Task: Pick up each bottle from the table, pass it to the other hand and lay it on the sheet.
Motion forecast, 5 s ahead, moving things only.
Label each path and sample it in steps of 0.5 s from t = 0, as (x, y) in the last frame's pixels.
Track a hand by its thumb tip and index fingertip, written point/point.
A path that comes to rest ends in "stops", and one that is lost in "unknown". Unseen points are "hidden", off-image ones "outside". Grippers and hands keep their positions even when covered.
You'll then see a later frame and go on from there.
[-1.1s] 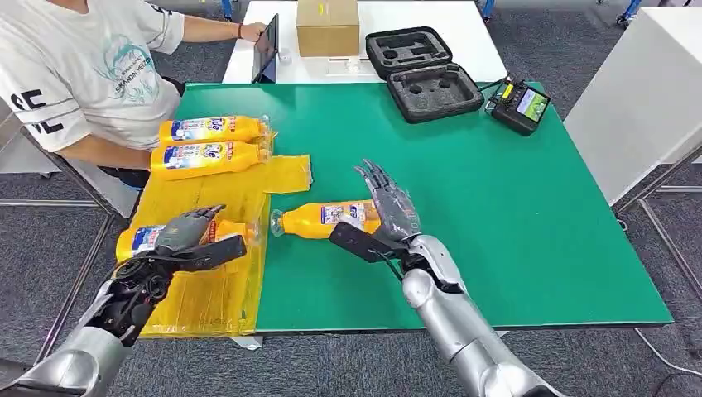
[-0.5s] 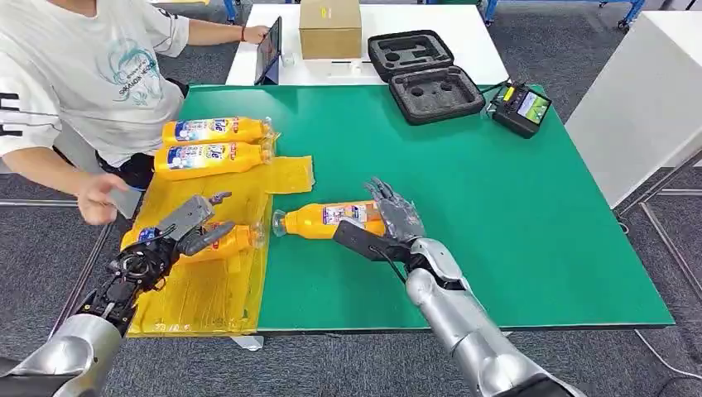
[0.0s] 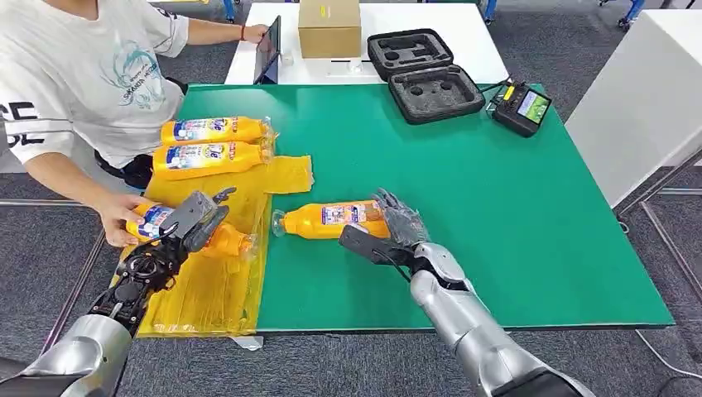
orange detergent bottle: (333, 220) (349, 213) (347, 218) (347, 218) (347, 224) (349, 223) (332, 160) (318, 147) (303, 170) (288, 189) (273, 201)
orange detergent bottle: (188, 229) (196, 209) (201, 182) stops
left robot hand: (227, 209)/(235, 190) (188, 175)/(178, 140) (184, 175)/(175, 135) (178, 182)/(172, 139) (180, 175)/(178, 137) (181, 173)/(179, 137) (199, 198)/(194, 165) (225, 222)/(209, 176) (265, 245)/(245, 181) (281, 248)/(265, 184) (277, 236)/(264, 184)
right robot hand: (353, 241)/(373, 196) (366, 239)/(387, 198) (365, 234)/(389, 184) (366, 232)/(371, 182) (385, 254)/(380, 205) (383, 253)/(386, 209) (354, 215)/(374, 162) (334, 210)/(359, 153) (320, 233)/(343, 180) (307, 250)/(327, 199) (296, 262)/(313, 209)
human hand on the left: (150, 202)/(144, 222) (146, 186)/(142, 202) (147, 170)/(143, 191) (152, 163)/(147, 180) stops

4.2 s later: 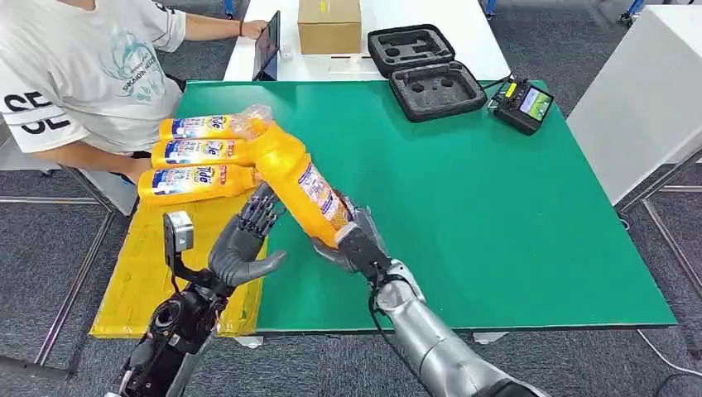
orange detergent bottle: (297, 181) (282, 194) (267, 207) (251, 219) (260, 222) (230, 207) (167, 189) (143, 192) (164, 220) (174, 243) (178, 245)
left robot hand: (283, 254)/(267, 184) (279, 243)/(265, 184) (275, 232)/(263, 184) (271, 220)/(261, 184) (282, 230)/(268, 189) (261, 212)/(228, 175) (198, 198)/(160, 158) (168, 208)/(157, 157) (199, 232)/(191, 191) (215, 251)/(210, 213) (224, 251)/(217, 211)
right robot hand: (314, 243)/(336, 193) (302, 255)/(322, 203) (291, 267)/(308, 213) (280, 279)/(294, 224) (279, 281)/(292, 219) (280, 263)/(285, 187) (317, 242)/(340, 152) (342, 232)/(415, 132) (323, 225)/(401, 138) (304, 233)/(372, 145) (294, 235)/(358, 149)

